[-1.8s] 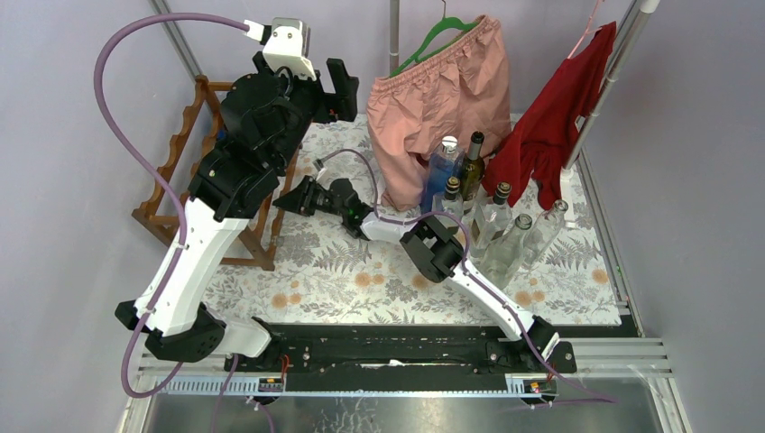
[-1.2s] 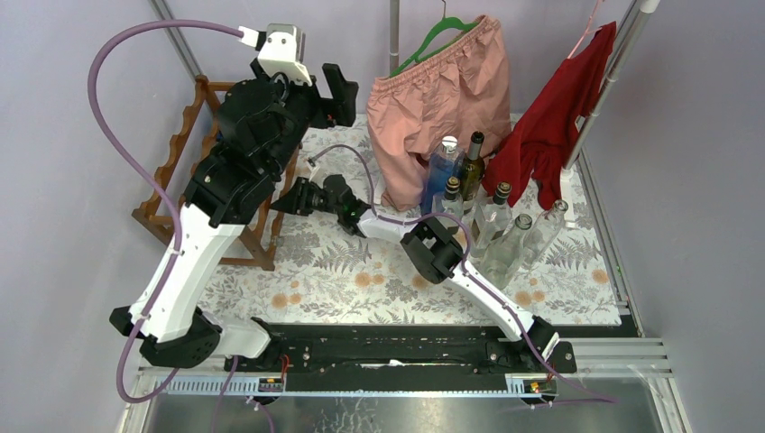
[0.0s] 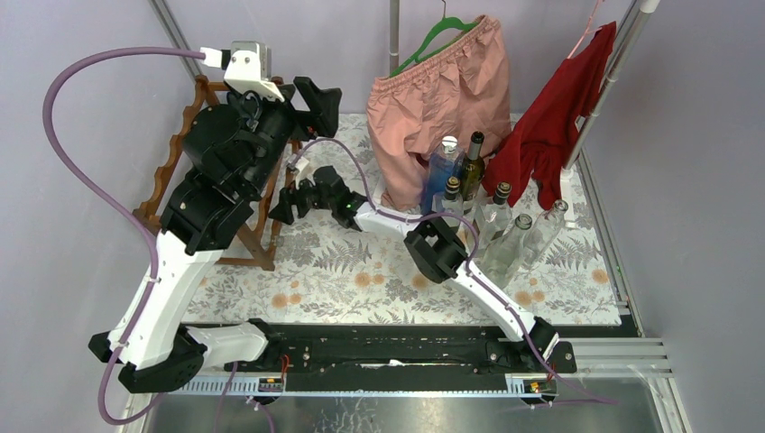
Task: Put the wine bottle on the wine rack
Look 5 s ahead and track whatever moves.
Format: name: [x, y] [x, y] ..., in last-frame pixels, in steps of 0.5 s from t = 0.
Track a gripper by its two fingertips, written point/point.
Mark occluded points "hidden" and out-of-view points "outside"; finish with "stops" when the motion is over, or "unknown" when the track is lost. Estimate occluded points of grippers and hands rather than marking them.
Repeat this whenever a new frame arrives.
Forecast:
robot's left gripper: [295, 86]/[339, 88] [291, 93]/[335, 96] [289, 92]/[333, 95] [286, 92]/[331, 95] [285, 96]/[330, 100] [290, 87]/[334, 93] [281, 65]/[322, 78] [343, 118]/[372, 126] [354, 130]/[379, 137] [344, 137]/[369, 145] [344, 139]/[369, 146]
robot's right gripper: [269, 215]/[281, 202] [290, 194]/[290, 193] [293, 211]/[293, 211] [289, 216]/[289, 216] [287, 213]/[287, 213] [308, 229]/[304, 207] [370, 220]/[363, 179] [498, 151]/[529, 117] [560, 190]/[596, 178] [546, 213]/[570, 205] [541, 215]/[557, 208]

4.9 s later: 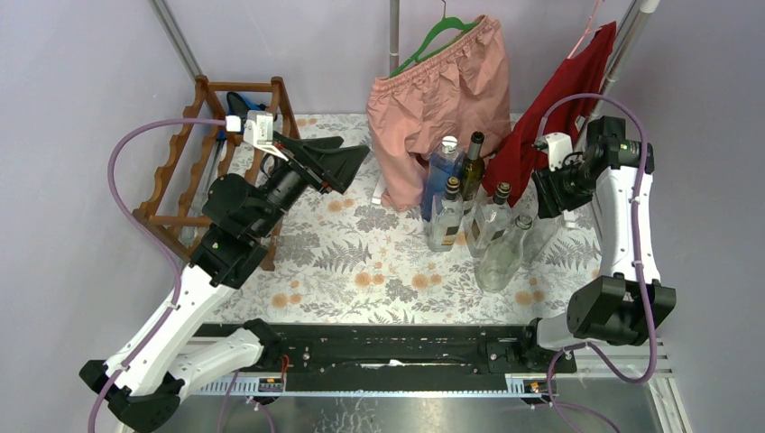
clear glass bottle: [541, 237] [546, 244] [550, 251] [557, 245] [575, 178] [568, 165] [561, 154] [548, 129] [504, 125] [442, 178] [382, 234]
robot's left gripper: [344, 138]/[369, 145] [343, 139]/[369, 146] [345, 140]/[370, 146] [353, 141]/[378, 148] [354, 142]/[379, 150] [358, 140]/[382, 147] [364, 135]/[388, 142] [376, 134]/[398, 144] [366, 128]/[388, 147] [321, 131]/[349, 151] [299, 167]/[333, 178]
robot's right gripper: [540, 215]/[555, 208] [548, 212]/[558, 208] [559, 213]/[569, 207] [560, 243]/[570, 237] [583, 171]/[596, 164] [576, 115]/[589, 108] [560, 99]/[573, 92] [556, 83]/[569, 75] [518, 57]/[526, 47] [380, 129]/[382, 117] [359, 210]/[361, 201]

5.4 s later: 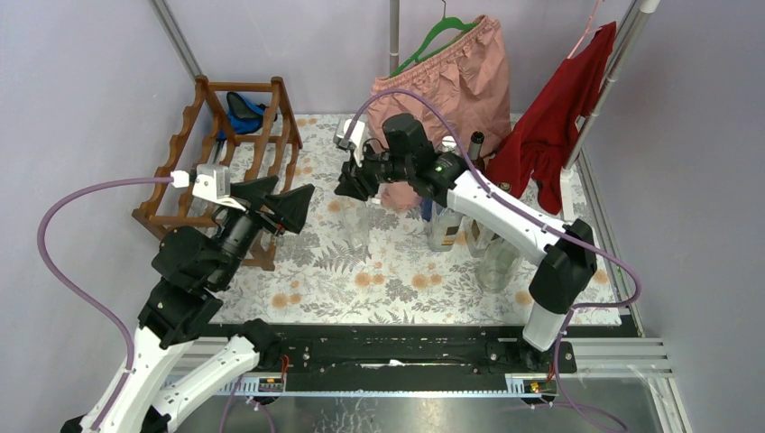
clear glass bottle: [355, 220] [354, 222] [354, 222] [354, 222] [354, 222] [354, 222] [352, 222] [342, 219] [333, 207] [322, 180] [311, 174]
robot's left gripper: [282, 177]/[317, 185] [286, 180]/[321, 187] [295, 166]/[328, 172] [319, 155]/[350, 151] [337, 183]/[367, 189] [338, 188]/[363, 198] [344, 193]/[359, 199] [345, 195]/[356, 200] [340, 183]/[349, 192] [343, 169]/[350, 178] [331, 161]/[337, 170]
robot's right gripper: [336, 191]/[339, 181] [334, 211]/[339, 191] [338, 184]/[344, 149] [425, 135]/[443, 107] stops

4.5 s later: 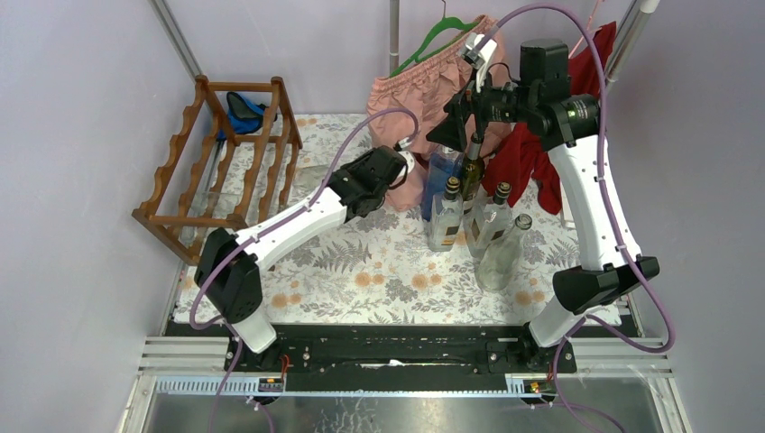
clear glass bottle: [322, 177] [310, 174] [302, 174] [294, 179] [291, 182] [292, 182] [293, 184] [297, 183] [303, 181] stops
robot's left gripper: [342, 168]/[349, 177] [330, 161]/[337, 170] [320, 167]/[326, 176] [309, 175]/[315, 184] [311, 182]/[319, 193] [316, 184]/[338, 203] [318, 180]/[342, 197] [332, 174]/[357, 193] [346, 160]/[368, 177] [347, 162]/[365, 182] [349, 171]/[362, 190]
robot's right gripper: [428, 136]/[443, 109] [427, 136]/[442, 110] [427, 136]/[442, 110] [426, 138]/[442, 111] [426, 139]/[442, 113] [428, 140]/[443, 113] [429, 143]/[442, 114] [430, 143]/[443, 114] [430, 146]/[443, 117] stops

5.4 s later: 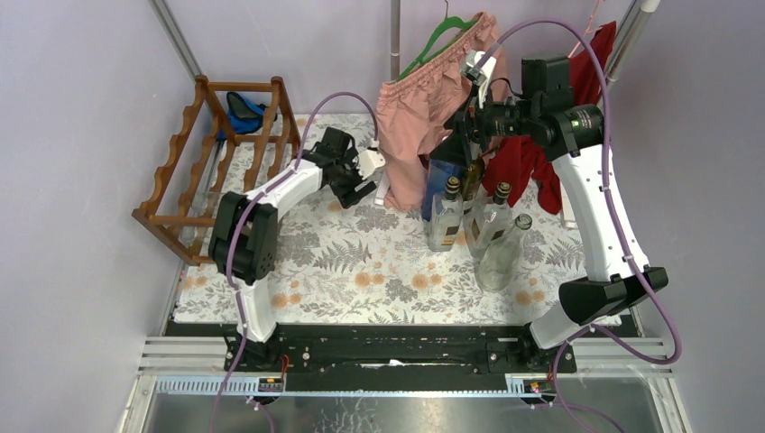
clear glass bottle: [300, 185] [301, 184] [300, 183] [297, 182] [293, 181] [287, 180] [282, 179] [276, 179] stops
robot's left gripper: [343, 180]/[355, 202] [342, 173]/[352, 198] [339, 180]/[344, 196] [342, 181]/[347, 199] [339, 168]/[343, 187] [329, 163]/[332, 183] [319, 164]/[322, 184] [305, 166]/[310, 185] [287, 168]/[294, 187] [287, 168]/[297, 187] [287, 169]/[300, 191]

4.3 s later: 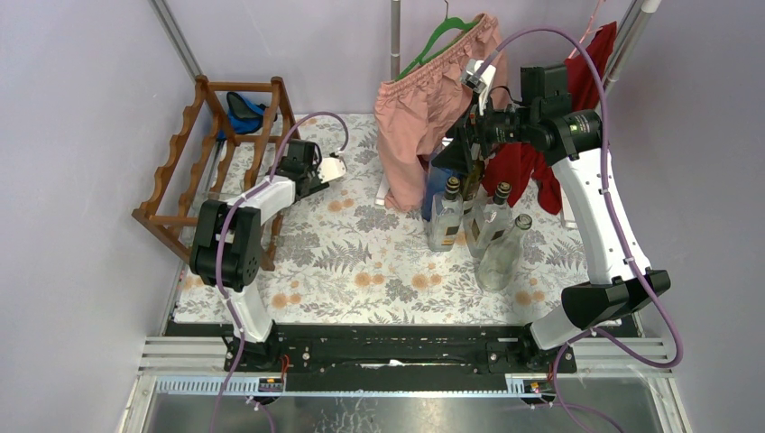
robot's left gripper: [286, 168]/[296, 187] [287, 170]/[299, 192] [293, 163]/[306, 186] [306, 151]/[328, 172] [263, 107]/[306, 119] [216, 116]/[267, 119] [220, 108]/[270, 108] [234, 104]/[282, 103] [227, 101]/[269, 92] [231, 133]/[261, 126] [254, 144]/[266, 142]
robot's right gripper: [433, 161]/[445, 135] [433, 161]/[446, 135] [433, 162]/[446, 135] [435, 160]/[446, 131] [382, 190]/[383, 151] [316, 222]/[319, 192] [310, 202]/[320, 183] [302, 196]/[316, 186] [303, 199]/[318, 195] [308, 200]/[322, 197] [310, 187]/[324, 188]

